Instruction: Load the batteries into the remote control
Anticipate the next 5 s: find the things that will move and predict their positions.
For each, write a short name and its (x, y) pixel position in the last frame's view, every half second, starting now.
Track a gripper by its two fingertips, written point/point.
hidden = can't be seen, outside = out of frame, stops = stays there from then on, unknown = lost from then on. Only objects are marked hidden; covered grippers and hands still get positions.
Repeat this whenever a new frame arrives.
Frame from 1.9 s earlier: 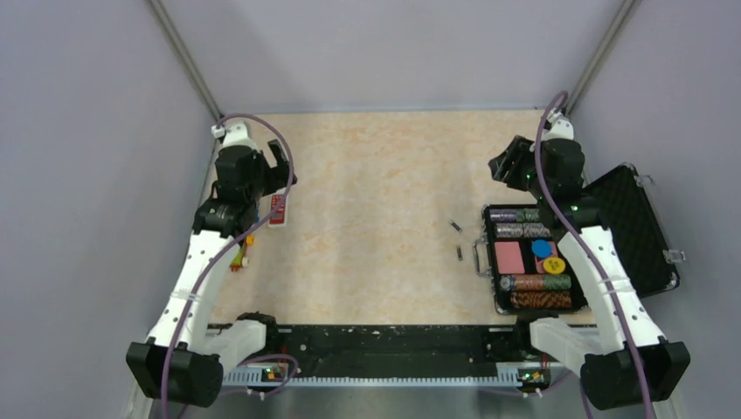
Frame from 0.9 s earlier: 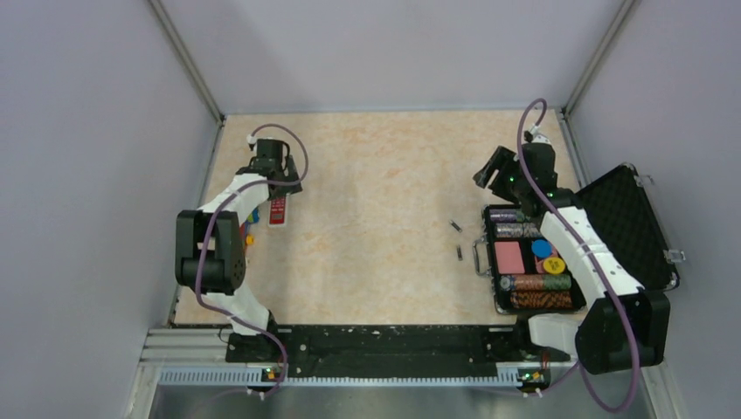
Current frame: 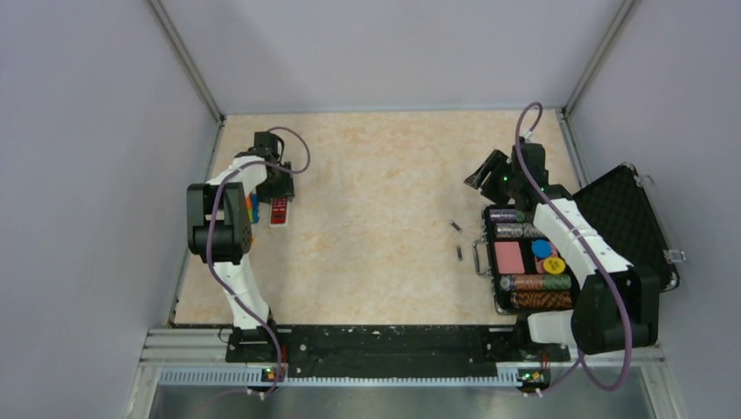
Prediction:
red and white remote control: (278, 208) (320, 220) (378, 220) (387, 229) (387, 231) (377, 217) (379, 208) (380, 204) (380, 207) (379, 215) (383, 217)
robot's left gripper: (272, 203)/(290, 200) (317, 208)/(334, 207) (377, 206)/(390, 216) (388, 216)/(400, 232) (386, 218)/(399, 235) (357, 209)/(372, 234) (363, 209)/(374, 234) (367, 206)/(369, 212) (369, 205)/(372, 211) (371, 215)/(374, 220) (375, 228)/(378, 232)
robot's right gripper: (467, 181)/(481, 191) (445, 188)/(460, 196) (408, 196)/(421, 202) (398, 215)/(407, 218) (399, 219)/(402, 220) (392, 210)/(394, 213) (392, 198)/(395, 202) (393, 200)/(395, 204) (390, 204)/(391, 209) (388, 204)/(397, 226) (398, 202)/(415, 196)

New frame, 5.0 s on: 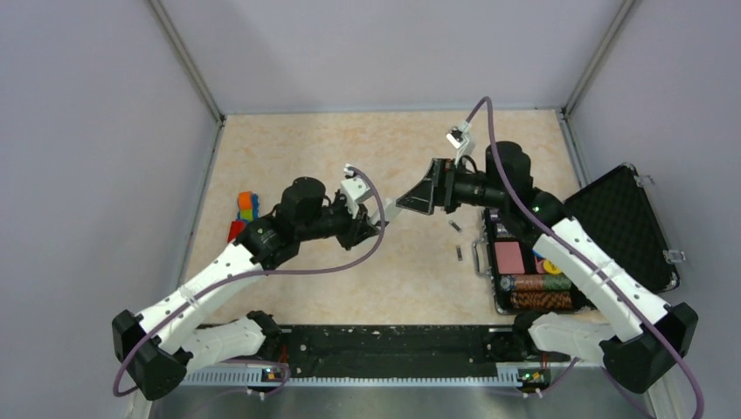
red and white remote control: (383, 216) (386, 239) (381, 242) (366, 213) (363, 197) (364, 190) (365, 192) (358, 197) (353, 200) (349, 201) (340, 212)
white battery cover: (395, 206) (400, 223) (397, 223) (388, 197) (386, 186) (388, 180) (389, 187) (385, 194) (379, 200) (373, 200) (373, 204)
robot's left gripper: (375, 226)/(378, 230) (384, 251)/(385, 255) (384, 252)/(385, 256) (345, 205)/(367, 224) (353, 190)/(370, 196) (358, 182)/(363, 183) (360, 181)/(363, 181) (356, 186)/(358, 186) (351, 189)/(353, 189) (347, 190)/(350, 189) (339, 203)/(343, 203)
robot's right gripper: (398, 201)/(415, 198) (392, 225)/(399, 206) (393, 233)/(393, 231) (383, 200)/(383, 198) (381, 174)/(382, 174) (380, 181)/(380, 182) (381, 185)/(384, 185) (380, 193)/(380, 193) (378, 197)/(379, 197) (374, 201)/(375, 202) (372, 208)/(372, 208)

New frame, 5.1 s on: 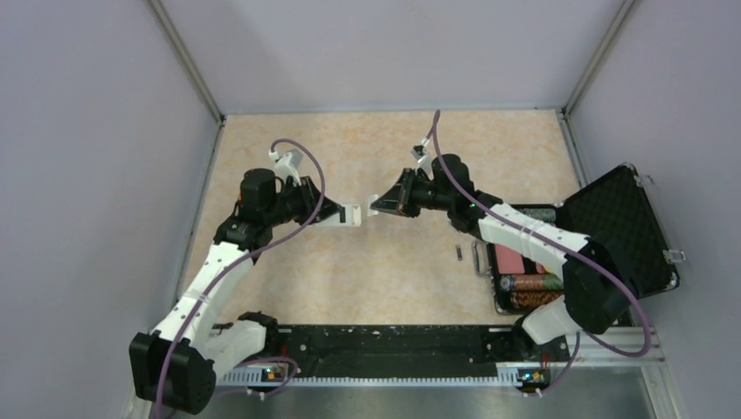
red and white remote control: (337, 215) (328, 219) (329, 223) (335, 228) (336, 229) (338, 231) (343, 233) (349, 236) (350, 226) (353, 223) (352, 219)
white battery cover: (374, 205) (382, 232) stops
small dark battery: (460, 252) (460, 252) (460, 252) (460, 252) (460, 252) (460, 252) (445, 241) (425, 225) (403, 207) (394, 203) (384, 207)
robot's left gripper: (335, 207)/(340, 207) (324, 211)/(329, 211) (326, 216)/(331, 216) (333, 220)/(338, 220) (335, 221)/(339, 221) (335, 222)/(340, 222) (337, 222)/(341, 222) (347, 225)/(349, 228) (348, 216)/(351, 218) (355, 216)/(357, 214) (351, 209)/(353, 208)
robot's right gripper: (372, 206)/(373, 206) (382, 233)/(383, 234) (394, 222)/(410, 227) (447, 222)/(465, 223) (456, 247)/(465, 247) (457, 251)/(459, 251) (453, 250)/(454, 250) (424, 225)/(426, 224) (403, 202)/(404, 202) (388, 205)/(389, 204) (384, 203)/(385, 203)

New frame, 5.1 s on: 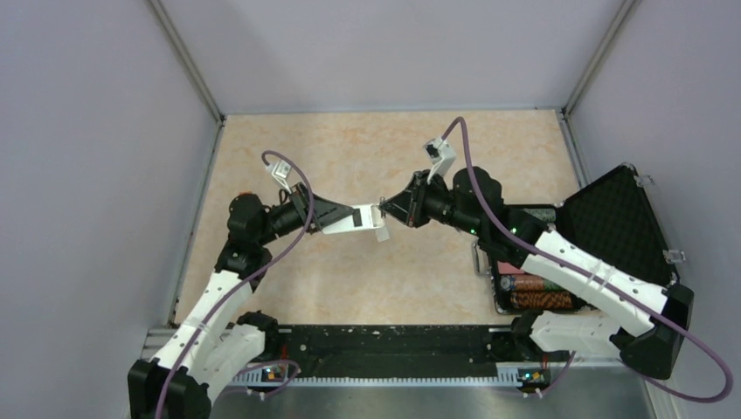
red and white remote control: (352, 218) (349, 211) (349, 207) (349, 205) (349, 203) (348, 203) (348, 203) (345, 201) stops
small dark battery: (382, 208) (372, 191) (368, 184) (367, 187) (367, 192) (367, 193) hidden hidden hidden (361, 189) (362, 189)
robot's left gripper: (351, 209)/(352, 208) (345, 198)/(345, 197) (346, 197)/(345, 196) (347, 195)/(346, 193) (347, 193)/(345, 191) (346, 193)/(344, 191) (345, 193)/(344, 191) (344, 191)/(342, 190) stops
robot's right gripper: (381, 204)/(382, 204) (366, 190)/(368, 189) (365, 182)/(367, 181) (367, 186)/(368, 186) (367, 190)/(369, 189) (364, 191)/(369, 189) (360, 192)/(370, 188) (357, 184)/(384, 175) (364, 178)/(395, 188) (351, 183)/(372, 205) (354, 171)/(369, 197)

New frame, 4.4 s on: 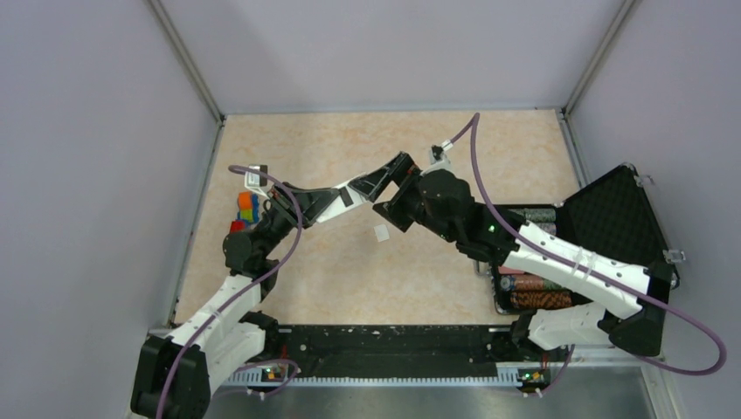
red and white remote control: (343, 199) (343, 199) (344, 198) (343, 198) (342, 197) (340, 195) (338, 192) (338, 193) (340, 200) (346, 212) (346, 216)
small dark battery: (361, 189) (362, 189) (363, 190) (363, 190) (361, 190) (359, 188) (358, 185) (357, 186) (360, 193) (365, 210) (364, 216)
robot's left gripper: (340, 188)/(338, 188) (340, 188)/(338, 188) (340, 188)/(338, 188) (339, 187)/(337, 188) (336, 184)/(334, 184) (334, 181)/(332, 181) (333, 179)/(330, 179) (331, 178)/(329, 176) (333, 188)/(333, 186) (344, 204)/(346, 202) (341, 205)/(344, 203)
robot's right gripper: (351, 183)/(373, 204) (353, 173)/(369, 198) (357, 171)/(369, 195) (357, 175)/(364, 191) (357, 176)/(361, 188) (356, 176)/(359, 186) (355, 176)/(358, 183) (352, 175)/(360, 191) (389, 160)/(400, 178) (422, 201)/(449, 205) (460, 216)/(463, 217)

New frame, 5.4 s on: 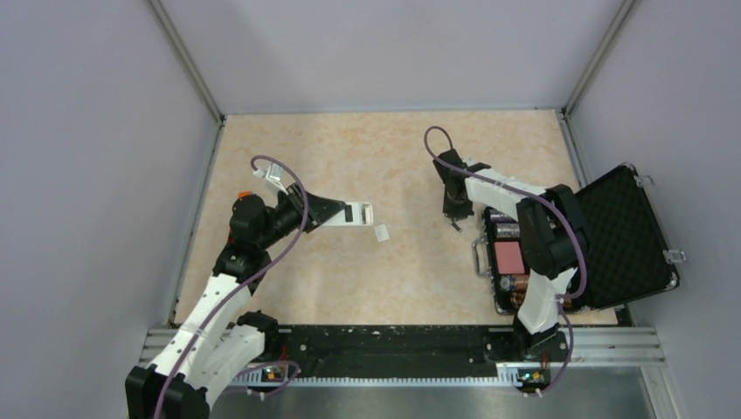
red and white remote control: (345, 214) (345, 212) (343, 212) (339, 212) (337, 211) (334, 210) (332, 208) (330, 205) (334, 208) (347, 223) (353, 230)
small dark battery: (364, 213) (364, 212) (362, 211) (357, 210) (354, 209) (352, 207) (350, 205) (347, 202) (351, 207) (364, 226) (369, 236)
small dark battery: (456, 226) (451, 232) (444, 244) (441, 248) (438, 249) (438, 248) (439, 248) (441, 247) (436, 240) (411, 226) (390, 234)
robot's left gripper: (341, 204)/(344, 202) (341, 202)/(343, 201) (340, 203)/(342, 201) (333, 202)/(336, 200) (332, 202)/(335, 200) (330, 200)/(333, 198) (327, 197)/(330, 196) (324, 195)/(328, 194) (325, 196)/(328, 194) (349, 217)/(351, 216) (353, 222)/(355, 220)
robot's right gripper: (456, 218)/(457, 218) (452, 225)/(454, 225) (449, 223)/(452, 223) (429, 248)/(441, 256) (427, 245)/(436, 258) (437, 247)/(441, 256) (436, 244)/(438, 252) (441, 242)/(442, 249) (440, 242)/(440, 242) (410, 220)/(411, 221) (385, 240)/(385, 240)

